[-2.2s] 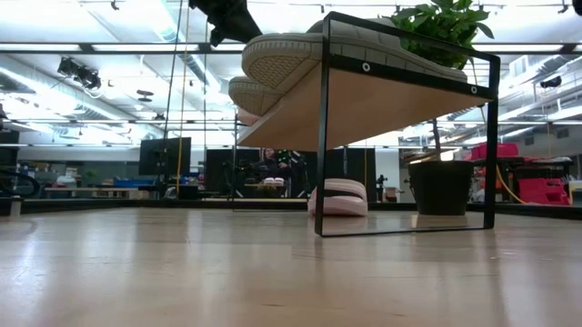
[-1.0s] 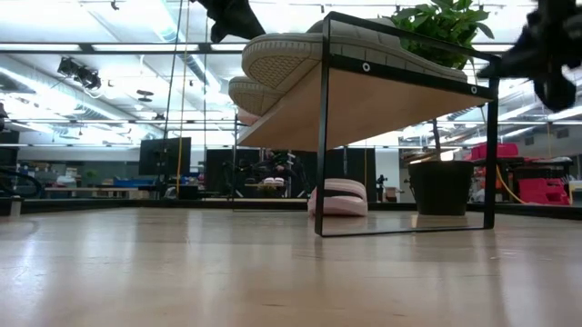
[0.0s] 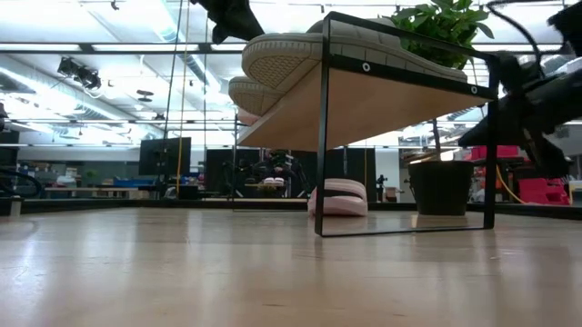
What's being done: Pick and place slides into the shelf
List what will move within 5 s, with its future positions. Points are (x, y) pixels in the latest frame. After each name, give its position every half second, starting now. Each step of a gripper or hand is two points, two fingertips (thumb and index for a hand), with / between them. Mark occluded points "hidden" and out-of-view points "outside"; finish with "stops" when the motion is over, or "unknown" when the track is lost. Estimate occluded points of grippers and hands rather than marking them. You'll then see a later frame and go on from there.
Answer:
robot's right gripper: (457, 137)/(457, 137) (439, 157)/(439, 157) (417, 159)/(421, 165) (395, 163)/(406, 179) (389, 161)/(405, 190) (379, 163)/(392, 192) (363, 164)/(374, 192) (365, 174)/(376, 201) (361, 166)/(369, 193) (358, 170)/(365, 191) (395, 165)/(404, 184)

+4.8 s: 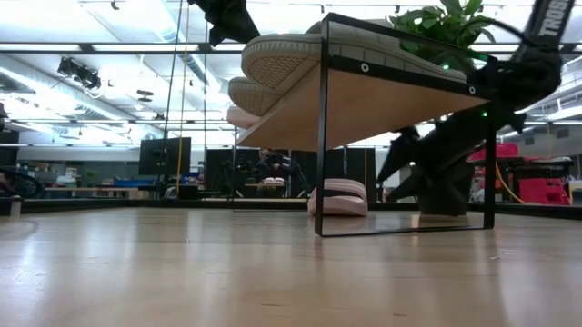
human hand: outside outside outside outside outside outside outside outside outside (50, 10)/(126, 123) (67, 18)/(154, 142)
robot's left gripper: (258, 45)/(260, 41) (258, 45)/(260, 41) (256, 48)/(258, 44) (271, 64)/(273, 60) (281, 55)/(283, 50) (285, 54)/(287, 50) (280, 88)/(283, 84) (269, 118)/(271, 113) (274, 151)/(276, 148) (277, 157)/(278, 154) (285, 158)/(286, 153)
robot's right gripper: (374, 177)/(382, 195) (423, 146)/(436, 166) (466, 90)/(483, 109) (466, 30)/(480, 49) outside outside outside outside outside outside outside

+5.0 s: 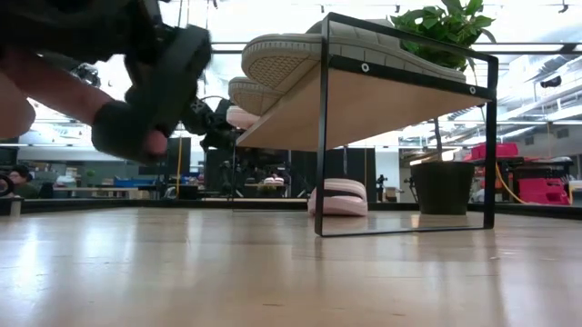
human hand: (68, 18)/(156, 144) (109, 27)/(198, 161) outside outside outside outside outside outside outside outside outside
robot's left gripper: (286, 158)/(288, 153) (293, 151)/(295, 142) (244, 115)/(244, 115) (206, 107)/(206, 107) (199, 150)/(199, 150) (222, 165)/(222, 164) (256, 182)/(257, 182) (279, 199)/(280, 199) (305, 202)/(306, 202) (302, 210)/(307, 211) (306, 208)/(324, 211)

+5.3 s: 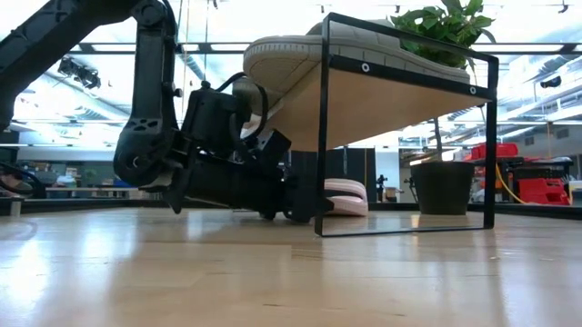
pink slide sandal: (338, 197) (338, 197) (338, 197) (345, 197) (353, 197) stops
wooden shelf with black frame: (365, 123) (365, 123) (365, 123) (365, 123) (372, 123) (379, 122) stops
beige slide sandal: (353, 59) (353, 59) (353, 59) (353, 59) (362, 60) (373, 56) stops
beige slide sandal: (314, 93) (314, 93) (314, 93) (320, 94) (330, 97) (337, 95) stops
robot's left gripper: (305, 215)/(325, 220) (304, 210)/(321, 214) (305, 201)/(320, 203) (313, 200)/(328, 203) (327, 213)/(328, 213) (330, 215)/(330, 215) (247, 207)/(251, 208) (204, 110)/(205, 109) (228, 50)/(230, 46) (246, 50)/(249, 46) (240, 54)/(242, 50)
robot's right gripper: outside outside outside outside outside outside outside outside outside (366, 11)/(373, 21) (367, 54)/(374, 63)

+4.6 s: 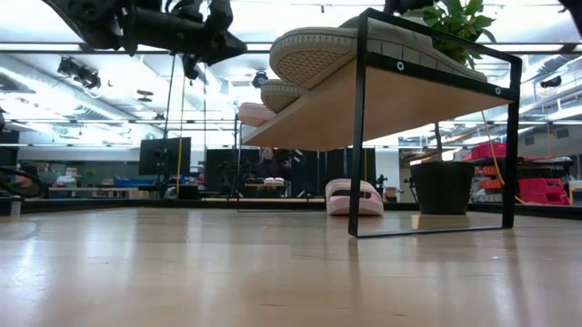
robot's left gripper: (245, 49)/(247, 46) (239, 54)/(242, 51) (238, 55)/(241, 52) (237, 60)/(240, 58) (236, 62)/(238, 59) (235, 64)/(237, 62) (238, 63)/(240, 61) stops
robot's right gripper: (369, 23)/(376, 33) (368, 63)/(374, 72) (368, 93)/(376, 101) (357, 97)/(365, 105) (353, 64)/(360, 71) (352, 1)/(358, 7) outside (432, 18)/(443, 24) (473, 82)/(488, 89) (460, 134)/(476, 147) (430, 142)/(447, 165)

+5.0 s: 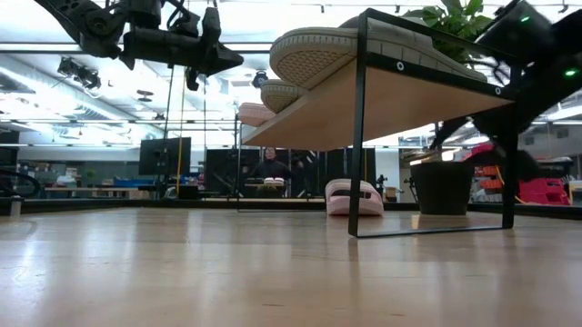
pink slide sandal: (355, 197) (355, 197) (355, 197) (355, 197) (346, 197) (342, 197) stops
beige slide sandal: (338, 94) (337, 92) (337, 93) (337, 93) (332, 91) (326, 91) (324, 92) (324, 93) (322, 89) stops
robot's left gripper: (242, 61)/(243, 59) (242, 61)/(243, 59) (242, 63)/(243, 60) (242, 65)/(243, 63) (242, 72)/(243, 70) (243, 73)/(243, 71) (242, 74)/(243, 73) stops
robot's right gripper: (430, 142)/(447, 165) (396, 154)/(411, 178) (389, 153)/(398, 177) (371, 161)/(379, 185) (359, 170)/(367, 193) (369, 186)/(370, 187) (376, 169)/(376, 169) (370, 158)/(373, 168) (355, 160)/(359, 176) (350, 183)/(353, 192) (361, 179)/(361, 179)

